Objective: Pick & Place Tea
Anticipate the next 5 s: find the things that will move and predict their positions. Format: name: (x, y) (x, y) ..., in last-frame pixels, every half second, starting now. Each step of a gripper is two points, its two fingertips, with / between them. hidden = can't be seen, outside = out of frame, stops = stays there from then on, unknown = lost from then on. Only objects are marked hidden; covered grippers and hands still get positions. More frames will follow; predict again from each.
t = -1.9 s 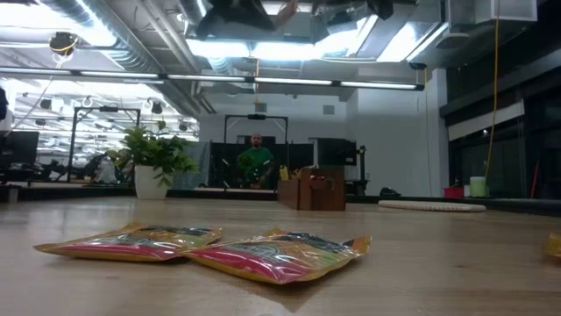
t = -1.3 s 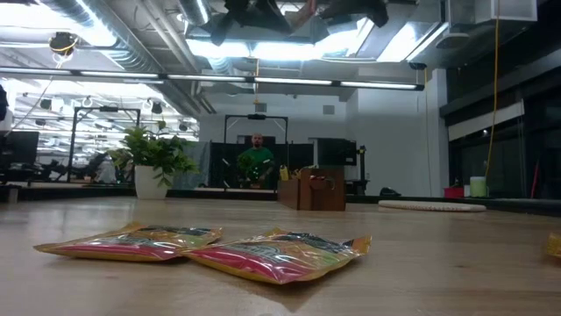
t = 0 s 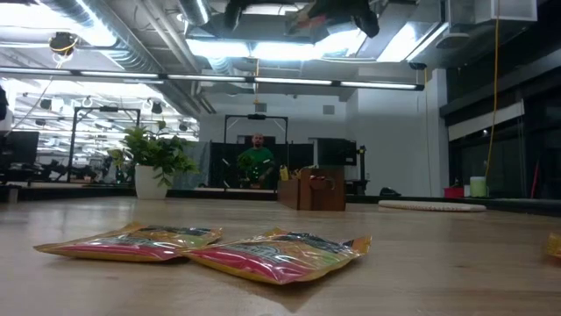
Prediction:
yellow and red tea packet: (303, 19) hidden hidden hidden hidden hidden (298, 47) (307, 138) (303, 160) (304, 163) (305, 165)
robot's left gripper: (295, 7)/outside outside outside outside outside outside (295, 43)/(295, 43) (299, 129)/(299, 128) (294, 149)/(294, 149) (296, 148)/(297, 148) (297, 154)/(297, 153)
robot's right gripper: (309, 19)/(310, 22) outside outside outside outside outside outside outside outside outside outside

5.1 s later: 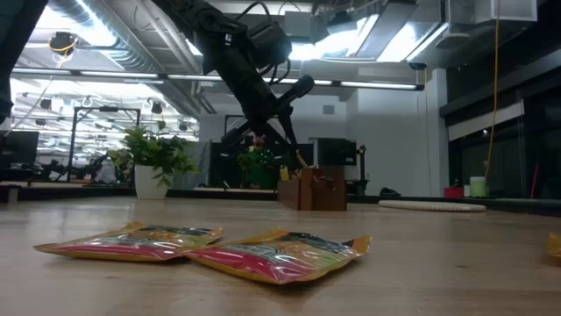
yellow and red tea packet: (305, 166) (308, 171) (310, 175) (313, 180) stops
robot's left gripper: (296, 154)/(298, 153) (293, 157)/(303, 149) (311, 132)/(322, 121) (294, 83)/(304, 70) (259, 48)/(268, 35) (230, 28)/(236, 14) (220, 16)/outside (211, 7)/outside outside (194, 5)/outside (224, 19)/outside
robot's right gripper: outside outside outside outside outside outside outside outside outside/(472, 8) outside outside/(380, 7)

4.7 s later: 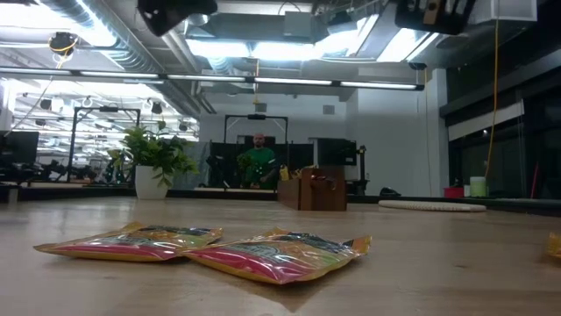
robot's left gripper: (211, 9)/outside (244, 4)/outside outside outside outside outside (143, 9)/outside (138, 3)/outside (151, 31)/(139, 16) (154, 85)/(139, 73) (151, 164)/(142, 159)
robot's right gripper: outside outside/(363, 19) outside/(354, 20) (316, 1)/(333, 44) outside/(304, 20) (221, 14)/(263, 78) (305, 99)/(348, 136) (358, 131)/(400, 157) (340, 119)/(381, 150) (389, 103)/(426, 143) (404, 94)/(439, 139)

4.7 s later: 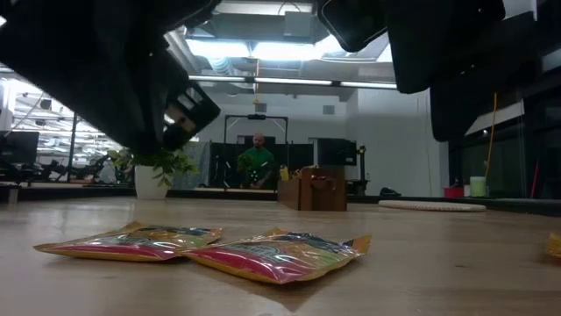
yellow and red tea packet: (278, 256) (278, 256) (278, 256) (278, 256) (266, 243) (266, 243) (265, 243) (265, 243) (254, 246) (241, 116) (221, 13)
yellow and red tea packet: (133, 243) (133, 243) (133, 243) (133, 243) (131, 240) (130, 240) (129, 240) (134, 239) (145, 242) (151, 242) (153, 242)
robot's left gripper: (146, 139)/(132, 131) (153, 178)/(152, 177) (171, 167)/(171, 167) (190, 224)/(189, 224) (177, 247)/(176, 247) (172, 248)/(172, 248) (176, 246)/(175, 246) (185, 243)/(184, 243) (174, 197)/(173, 197) outside outside
robot's right gripper: (402, 96)/(437, 140) (404, 94)/(439, 139) (403, 83)/(438, 130) (351, 4)/(390, 64) (394, 72)/(429, 110) (318, 153)/(371, 189) (302, 203)/(375, 240) (305, 226)/(342, 245) (329, 233)/(330, 233) (305, 74)/(306, 75) outside

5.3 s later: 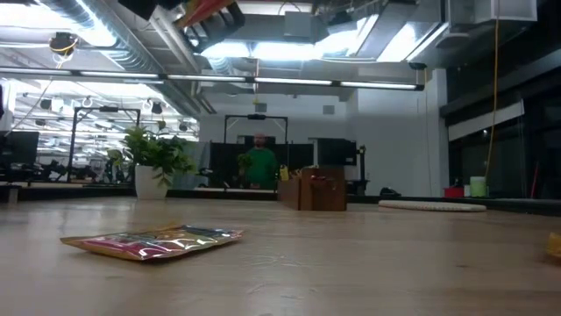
yellow and red tea packet: (203, 3) hidden (151, 1) (140, 0) (130, 0) hidden (210, 21) (280, 74) (290, 108) (300, 142) (304, 158)
robot's left gripper: outside outside outside outside outside outside outside (268, 62)/(268, 62) (291, 105)/(291, 105) (288, 132)/(288, 132) (291, 151)/(291, 151)

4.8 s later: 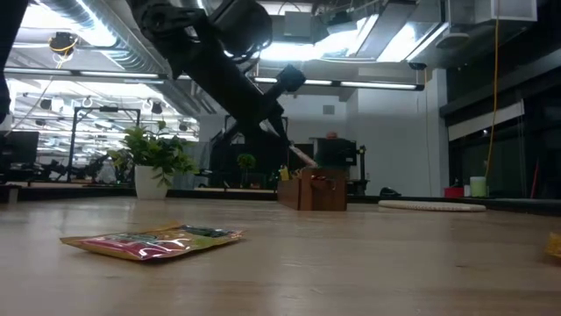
yellow and red tea packet: (303, 156) (304, 161) (304, 162) (302, 167) (312, 179) stops
robot's left gripper: (288, 145)/(288, 145) (291, 149)/(291, 149) (292, 149)/(294, 148) (291, 151)/(295, 147) (292, 152)/(300, 145) (292, 153)/(300, 145) (308, 147)/(315, 138) (305, 131)/(309, 121) (299, 138)/(299, 138) (288, 152)/(288, 151) (294, 155)/(294, 155)

